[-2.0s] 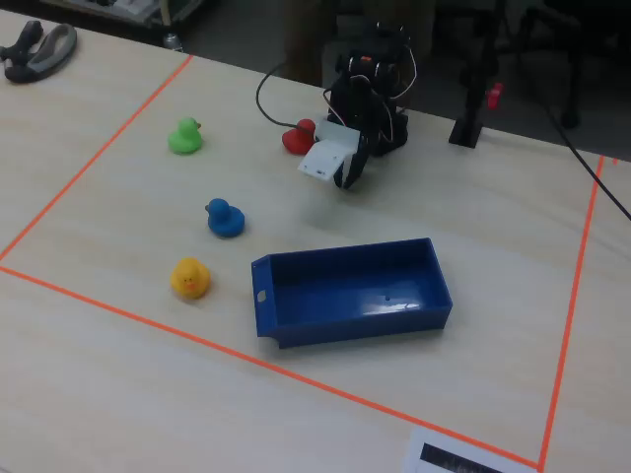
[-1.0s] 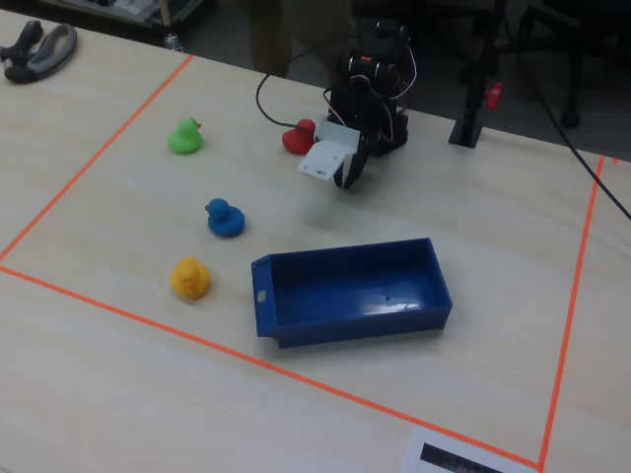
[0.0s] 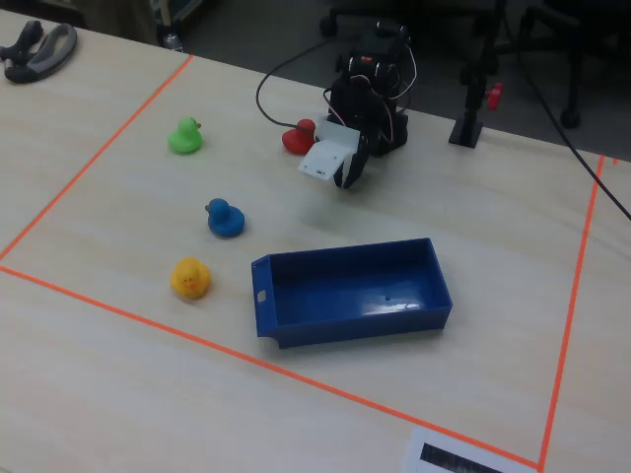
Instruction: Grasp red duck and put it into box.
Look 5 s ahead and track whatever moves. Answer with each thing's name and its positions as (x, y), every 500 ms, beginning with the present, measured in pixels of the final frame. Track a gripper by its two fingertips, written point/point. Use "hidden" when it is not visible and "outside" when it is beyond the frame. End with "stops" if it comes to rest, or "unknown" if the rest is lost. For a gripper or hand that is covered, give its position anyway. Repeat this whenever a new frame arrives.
gripper: (342, 188)/(342, 188) (342, 188)/(342, 188) (342, 188)/(343, 188) (292, 154)/(295, 156) (249, 87)/(257, 97) (247, 79)/(257, 93) (268, 98)/(280, 115) (249, 114)/(264, 139) (252, 136)/(265, 161) (268, 137)/(282, 161) (284, 138)/(299, 162)

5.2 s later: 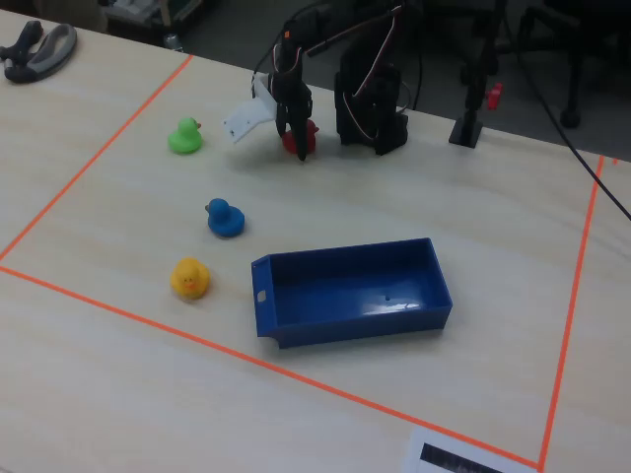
red rubber duck: (300, 138) (300, 138) (300, 138) (300, 138) (300, 138) (297, 134) (292, 115) (295, 120) (306, 148) (355, 198) (375, 255)
gripper: (284, 139)/(300, 162) (286, 140)/(302, 163) (287, 137)/(302, 161) (292, 134)/(305, 158) (294, 136)/(307, 161) (293, 138)/(296, 144) (293, 124)/(295, 128) (282, 112)/(285, 116) (293, 162)/(297, 162) (353, 216)/(359, 216) (369, 273)/(377, 275)

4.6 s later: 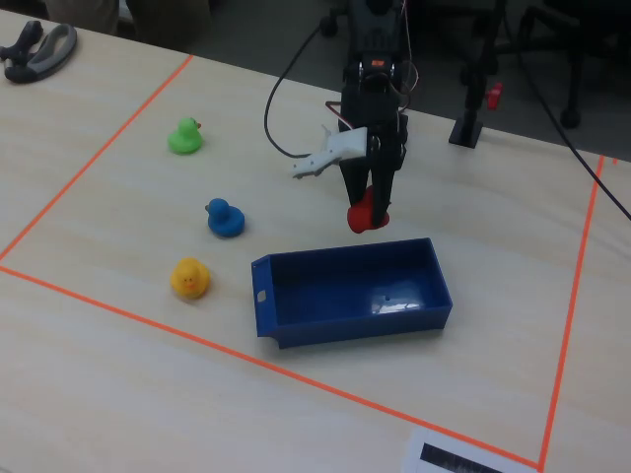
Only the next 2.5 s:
red rubber duck: (368, 212) (377, 270) (376, 284) stops
gripper: (361, 231)/(368, 230) (367, 278)/(381, 283) (318, 247)/(326, 249) (315, 168)/(315, 168) (318, 176)/(318, 176) (341, 187)/(341, 187)

